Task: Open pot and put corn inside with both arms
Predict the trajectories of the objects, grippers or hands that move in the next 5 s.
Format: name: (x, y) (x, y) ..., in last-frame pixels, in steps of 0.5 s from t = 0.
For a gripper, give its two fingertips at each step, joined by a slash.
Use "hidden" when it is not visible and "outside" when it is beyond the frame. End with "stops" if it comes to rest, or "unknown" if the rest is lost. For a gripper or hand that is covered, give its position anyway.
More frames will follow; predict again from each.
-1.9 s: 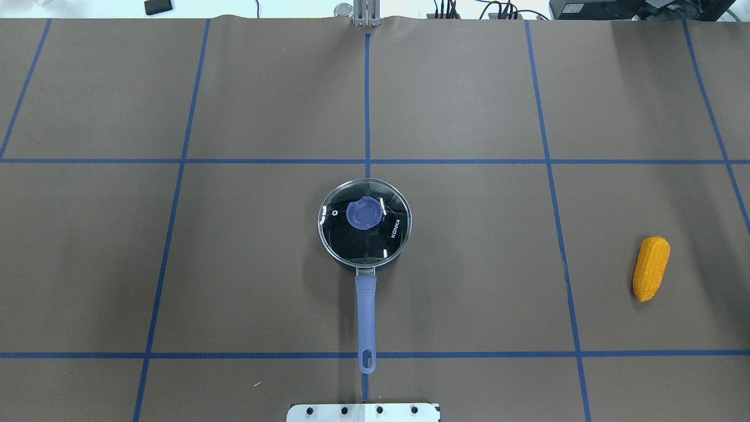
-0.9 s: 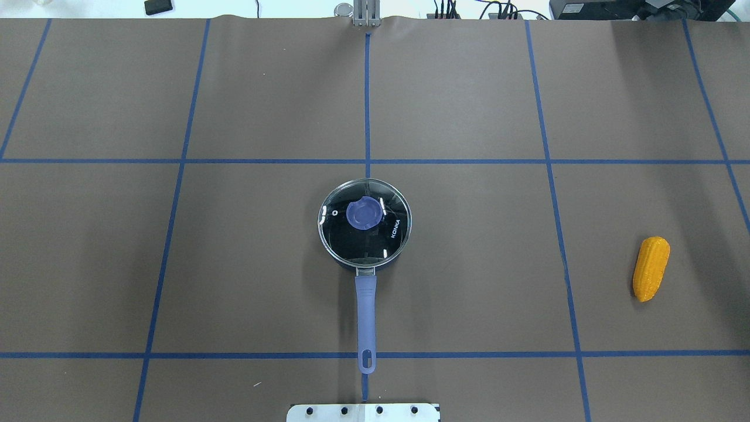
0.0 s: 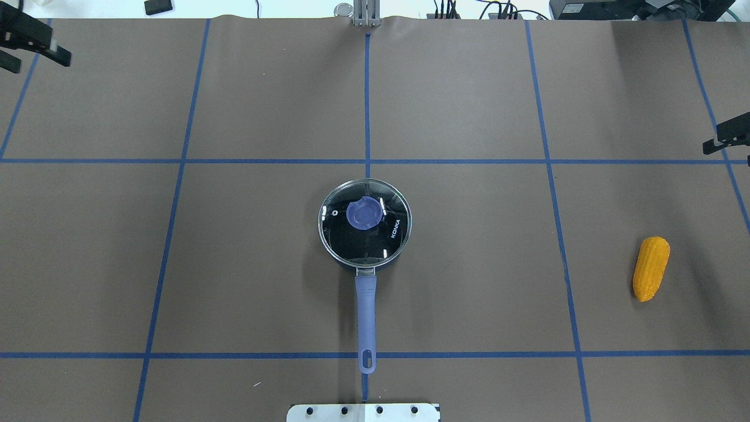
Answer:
yellow corn cob: (650, 268) (650, 268) (650, 268) (650, 268) (650, 268) (650, 268) (650, 268) (650, 268) (648, 268) (641, 267) (633, 262)
robot's left gripper: (24, 69)/(70, 63) (154, 102)/(204, 91) (233, 136)/(284, 125) (290, 161)/(342, 150) (326, 178)/(378, 170) (335, 193)/(386, 188) (337, 201)/(386, 197) stops
robot's right gripper: (706, 150)/(748, 161) (697, 185)/(741, 195) (665, 221)/(708, 231) (650, 239)/(694, 249) (646, 250)/(689, 259) (645, 253)/(689, 263) (640, 255)/(683, 265) (635, 254)/(677, 264) (633, 255)/(672, 265) (622, 253)/(651, 261) (622, 250)/(641, 256)

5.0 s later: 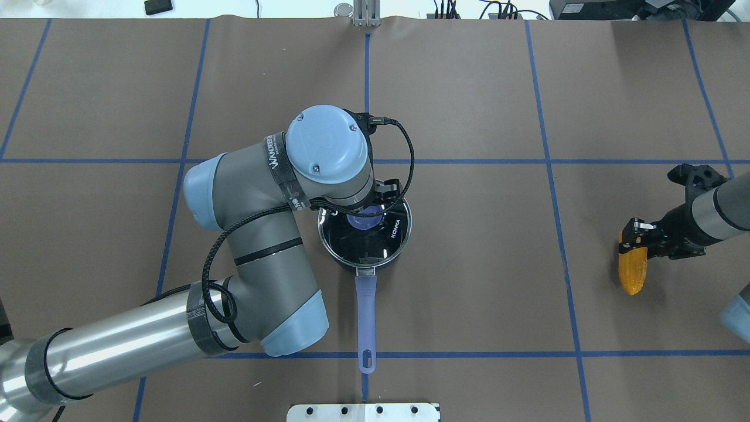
glass lid with blue knob: (364, 222) (364, 222) (364, 221) (357, 211) (303, 199) (238, 191) (164, 191) (94, 197) (63, 214) stops
yellow corn cob: (633, 261) (636, 245) (637, 229) (621, 211) (553, 199) (473, 191) (424, 198) (390, 225) (375, 230) (371, 232) (369, 234)
robot's left gripper: (337, 205)/(385, 202) (344, 214)/(389, 212) (350, 215)/(384, 214) (347, 206)/(381, 206) (291, 186)/(326, 190) (221, 180)/(254, 187) (150, 180)/(180, 189) (73, 184)/(101, 196) (40, 205)/(66, 217) stops
robot's right gripper: (622, 249)/(641, 255) (626, 225)/(644, 233) (628, 217)/(646, 225) (615, 204)/(633, 212) (552, 174)/(570, 184) (463, 174)/(482, 185) (418, 177)/(438, 189) (385, 205)/(405, 216) (370, 212)/(390, 222) (365, 221)/(384, 230) (360, 225)/(379, 234)

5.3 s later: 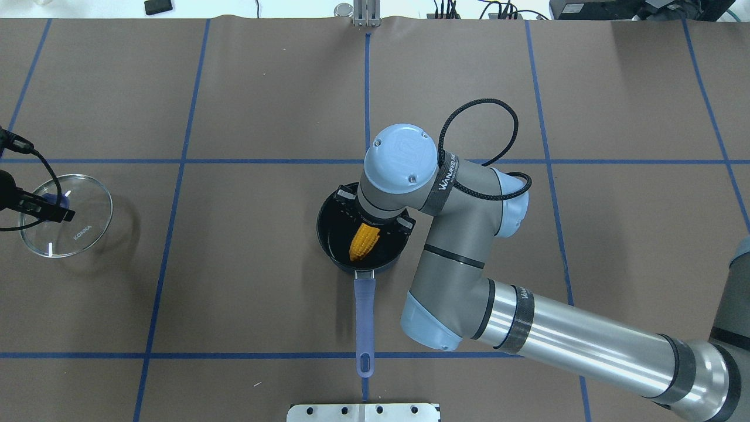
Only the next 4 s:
glass lid with blue knob: (66, 216) (73, 211) (81, 206) (83, 204) (91, 209) stops
robot's left gripper: (46, 205)/(71, 216) (52, 202)/(77, 213) (62, 196)/(87, 207) (64, 193)/(90, 205) (63, 193)/(91, 205) (48, 173)/(85, 188) outside/(24, 138) outside outside
robot's right gripper: (357, 220)/(379, 230) (350, 184)/(393, 204) (360, 147)/(403, 170) (365, 127)/(410, 152) (377, 111)/(422, 137) (447, 81)/(493, 104) (581, 65)/(628, 77) (698, 83)/(745, 88) outside

